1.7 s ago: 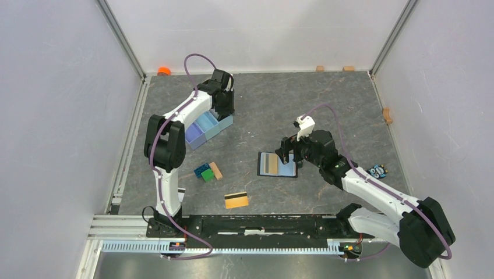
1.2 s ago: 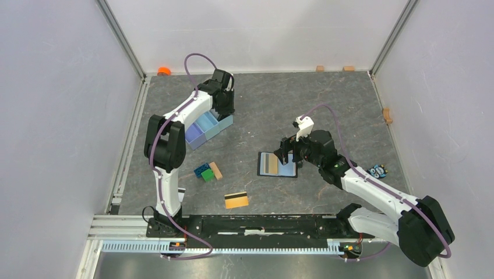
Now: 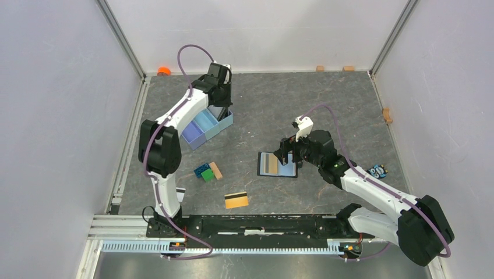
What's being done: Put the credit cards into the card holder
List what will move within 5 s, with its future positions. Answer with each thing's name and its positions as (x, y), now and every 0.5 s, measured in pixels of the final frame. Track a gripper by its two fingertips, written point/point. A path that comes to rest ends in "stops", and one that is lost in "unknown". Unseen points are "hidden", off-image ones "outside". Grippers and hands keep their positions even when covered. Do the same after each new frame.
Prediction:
black credit card: (223, 113) (219, 107) (228, 113) (256, 136) (272, 150) (278, 157) (283, 161) stops
robot's left gripper: (229, 105)/(229, 105) (220, 101)/(220, 101) (220, 100)/(220, 100) (250, 130)/(250, 130) (264, 144)/(264, 144) (258, 150)/(265, 152) (259, 160)/(267, 160) (259, 164)/(265, 164) stops
robot's right gripper: (275, 152)/(290, 144) (275, 151)/(291, 143) (276, 149)/(292, 140) (274, 149)/(282, 135) (275, 149)/(275, 148) (284, 159)/(284, 159) stops

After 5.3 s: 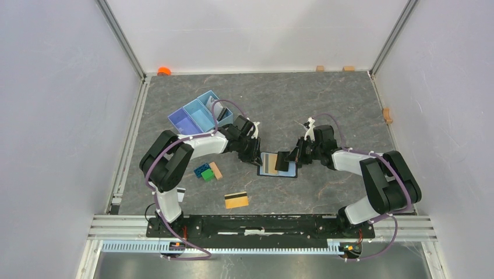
robot's left gripper: (259, 164)/(262, 164) (260, 164)/(262, 164) (260, 164)/(261, 164) (260, 164)/(261, 164) (260, 164)/(261, 164) (260, 164)/(261, 164) (261, 165)/(265, 166) (266, 163)/(271, 164) stops
robot's right gripper: (287, 160)/(287, 160) (284, 162)/(284, 162) (284, 162)/(284, 162) (286, 163)/(286, 163) (280, 163)/(280, 163) (278, 162)/(280, 162) (282, 164)/(291, 164) (285, 166)/(292, 166) (279, 169)/(284, 168) (273, 166)/(279, 165) (291, 161)/(298, 161)

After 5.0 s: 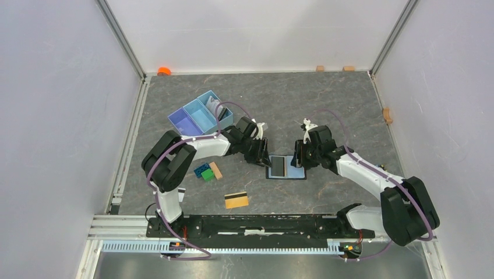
blue three-compartment tray: (201, 119) (201, 119) (201, 119) (201, 119) (201, 119) (201, 119) (201, 119) (201, 119) (201, 119) (218, 127) (231, 133)
black credit card: (222, 114) (222, 114) (222, 114) (222, 114) (222, 114) hidden hidden (222, 114) (222, 114) (238, 129) (251, 138)
stack of grey cards: (217, 109) (217, 109) (217, 109) (217, 109) (217, 109) (217, 109) (217, 109) (217, 109) (217, 109) (236, 122) (251, 131)
robot's left gripper: (265, 165)/(271, 166) (266, 166)/(271, 166) (266, 166)/(271, 166) (267, 167)/(271, 167) (266, 167)/(270, 167) (251, 157)/(259, 158) (221, 121)/(234, 120) (170, 124)/(186, 117) (178, 137)/(183, 135) (190, 134)/(190, 134) (209, 137)/(209, 137)
robot's right gripper: (292, 163)/(299, 163) (296, 167)/(302, 167) (294, 168)/(300, 168) (290, 167)/(295, 168) (285, 162)/(290, 162) (269, 162)/(274, 161) (263, 143)/(275, 137) (250, 118)/(263, 111) (248, 119)/(261, 112) (252, 118)/(266, 112) (251, 121)/(266, 117)

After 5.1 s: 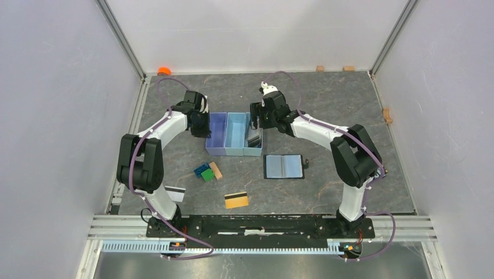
robot's right gripper: (252, 123)/(267, 120) (258, 124)/(273, 123) (260, 122)/(271, 121) (256, 123)/(269, 122) (261, 120)/(272, 118) (261, 121)/(271, 120) (256, 125)/(269, 124) (260, 122)/(273, 120) (263, 140)/(270, 140) (257, 144)/(262, 144) (257, 148)/(262, 148)

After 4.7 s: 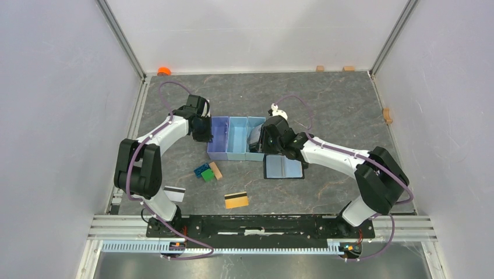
black credit card: (255, 145) (256, 145) (257, 145) (265, 138) (274, 130) (263, 136) (250, 139) stops
robot's left gripper: (212, 141)/(212, 141) (212, 141)/(212, 141) (212, 141)/(212, 141) (210, 141)/(210, 141) (203, 140)/(203, 140) (203, 139)/(203, 139) (201, 131)/(209, 130) (232, 129)/(243, 129) (242, 132)/(253, 131) stops
robot's right gripper: (258, 146)/(263, 147) (258, 147)/(262, 147) (261, 146)/(262, 146) (268, 147)/(268, 147) (280, 134)/(280, 134) (268, 139)/(268, 139) (257, 141)/(257, 141) (253, 142)/(253, 142) stops

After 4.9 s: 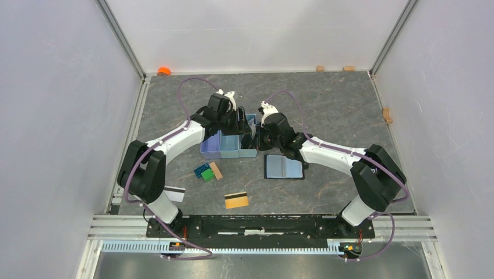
black credit card: (248, 139) (249, 141) (250, 140) (251, 139) (254, 129) (249, 128) (247, 138) (247, 143) (248, 141) (246, 139) (243, 136)
robot's left gripper: (240, 132)/(250, 131) (243, 133)/(247, 132) (244, 133)/(245, 133) (241, 129)/(247, 129) (234, 122)/(245, 126) (232, 128)/(243, 136) (240, 136)/(243, 140) (245, 143)/(246, 145) (247, 143)/(247, 143) (245, 136)/(245, 136) (242, 133)/(242, 133)
robot's right gripper: (252, 142)/(252, 142) (253, 144)/(253, 144) (254, 142)/(254, 142) (256, 141)/(256, 141) (262, 128)/(262, 128) (255, 127)/(255, 127) (253, 136)/(253, 136) (253, 140)/(253, 140) (256, 138)/(262, 127) (247, 142)/(250, 137) (246, 140)/(246, 139)

